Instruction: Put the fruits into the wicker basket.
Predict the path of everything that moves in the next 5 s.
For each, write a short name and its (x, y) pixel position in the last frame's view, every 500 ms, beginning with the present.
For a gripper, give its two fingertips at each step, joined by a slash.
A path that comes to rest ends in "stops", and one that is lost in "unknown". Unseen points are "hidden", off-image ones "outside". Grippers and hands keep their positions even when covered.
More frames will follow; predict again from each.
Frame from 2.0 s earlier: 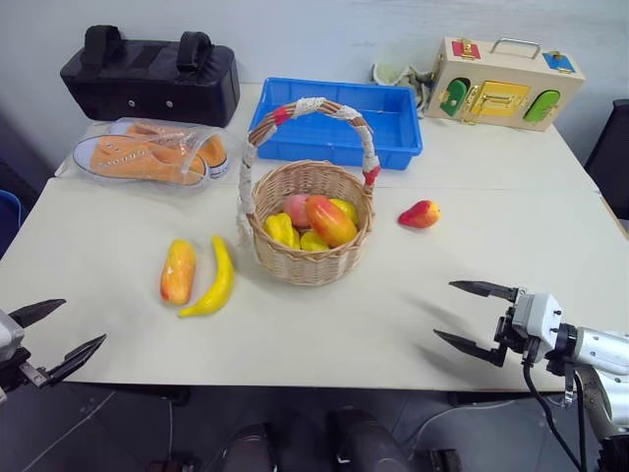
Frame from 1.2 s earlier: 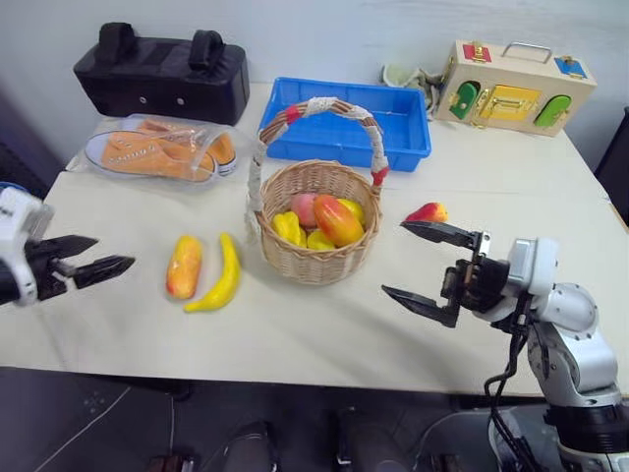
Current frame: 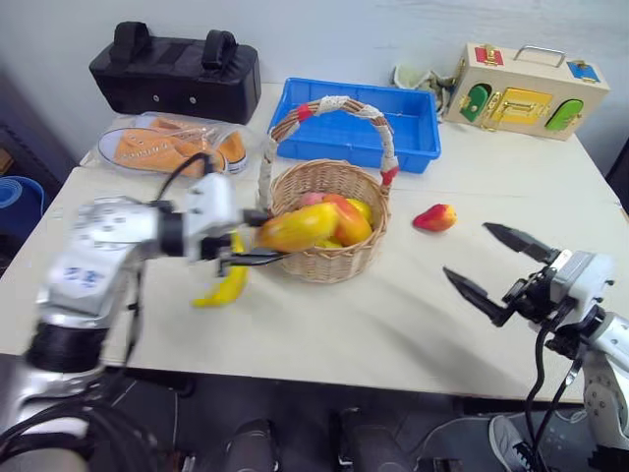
yellow-orange papaya: (298, 228) (327, 227) (321, 235) (321, 236) (330, 237) (323, 236) stops
yellow banana: (231, 275) (223, 278) (220, 279) (219, 280) (228, 277) (217, 269) (226, 229) (310, 209) (316, 210) (299, 189) (294, 189)
small red-yellow pear: (435, 218) (427, 215) (423, 214) (422, 214) (431, 218) (424, 215) (427, 215) (427, 215) (429, 215) (430, 216) (424, 215)
wicker basket: (327, 206) (317, 207) (314, 207) (313, 207) (324, 207) (315, 207) (317, 207) (318, 207) (318, 206) (320, 207) (314, 207)
left gripper: (281, 216)/(288, 256) (321, 208)/(327, 247) (246, 215)/(263, 265) (112, 284)/(136, 320) (181, 270)/(202, 302) (210, 273)/(230, 295) (206, 245)/(220, 267) (290, 220)/(300, 243) (307, 200)/(318, 241) (251, 219)/(256, 280) (187, 251)/(206, 297)
right gripper: (483, 224)/(442, 267) (481, 218)/(437, 260) (447, 235)/(416, 280) (393, 261)/(379, 317) (381, 257)/(369, 315) (386, 251)/(372, 307) (409, 240)/(388, 293) (433, 229)/(400, 277) (434, 234)/(402, 281) (470, 255)/(438, 297) (510, 253)/(470, 277)

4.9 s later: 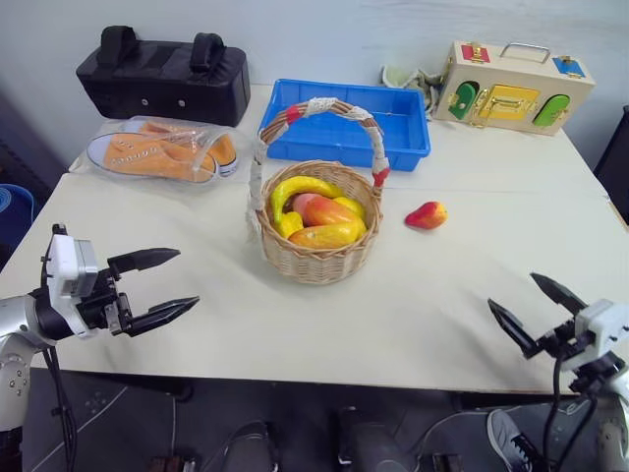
yellow-orange papaya: (325, 236) (309, 236) (306, 236) (306, 235) (303, 237) (300, 236) (304, 237) (307, 237) (307, 237) (311, 236) (305, 237)
yellow banana: (298, 189) (281, 188) (278, 188) (277, 188) (275, 189) (273, 188) (276, 188) (279, 188) (279, 188) (283, 188) (278, 188)
small red-yellow pear: (427, 215) (412, 211) (406, 201) (401, 203) (397, 203) (395, 204) (405, 195) (343, 197) (281, 197) (276, 213) (267, 220)
wicker basket: (317, 207) (301, 206) (298, 206) (297, 206) (294, 207) (291, 207) (295, 208) (299, 207) (298, 206) (302, 206) (296, 207)
left gripper: (181, 252)/(200, 298) (212, 247)/(231, 292) (214, 244)/(234, 289) (215, 242)/(235, 288) (218, 238)/(237, 284) (218, 237)/(239, 283) (215, 241)/(236, 288) (209, 242)/(230, 289) (204, 239)/(227, 287) (204, 238)/(225, 286) (203, 234)/(223, 282)
right gripper: (530, 273)/(487, 299) (429, 170)/(398, 191) (417, 197)/(404, 206) (428, 211)/(421, 217) (407, 173)/(387, 199) (401, 186)/(381, 213) (409, 182)/(394, 209) (349, 182)/(333, 215) (319, 183)/(302, 219) (396, 204)/(378, 246) (429, 178)/(413, 221)

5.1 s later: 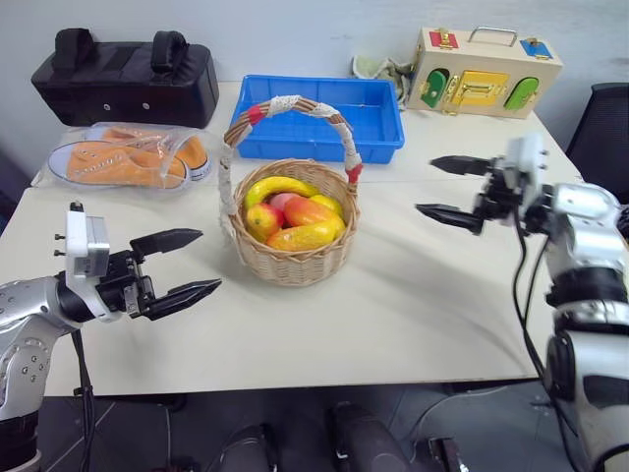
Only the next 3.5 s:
yellow-orange papaya: (302, 237) (300, 238) (306, 237) (339, 219) (443, 201) (466, 197) stops
yellow banana: (275, 188) (274, 188) (287, 183) (329, 159) (475, 169) (504, 172) (508, 175) (510, 176)
small red-yellow pear: (263, 220) (262, 221) (272, 215) (304, 186) (438, 173) (465, 170) (469, 172) (471, 173)
wicker basket: (293, 207) (292, 208) (303, 205) (343, 181) (466, 184) (492, 184) (495, 185) (497, 186)
left gripper: (203, 232)/(222, 280) (216, 240)/(232, 289) (223, 243)/(239, 293) (226, 239)/(242, 289) (248, 227)/(260, 274) (237, 243)/(250, 289) (216, 267)/(230, 313) (204, 280)/(220, 326)
right gripper: (429, 162)/(415, 206) (363, 164)/(358, 204) (335, 170)/(335, 194) (382, 161)/(380, 173) (506, 174)/(500, 181) (512, 198)/(503, 218) (483, 234)/(470, 275) (467, 254)/(452, 306)

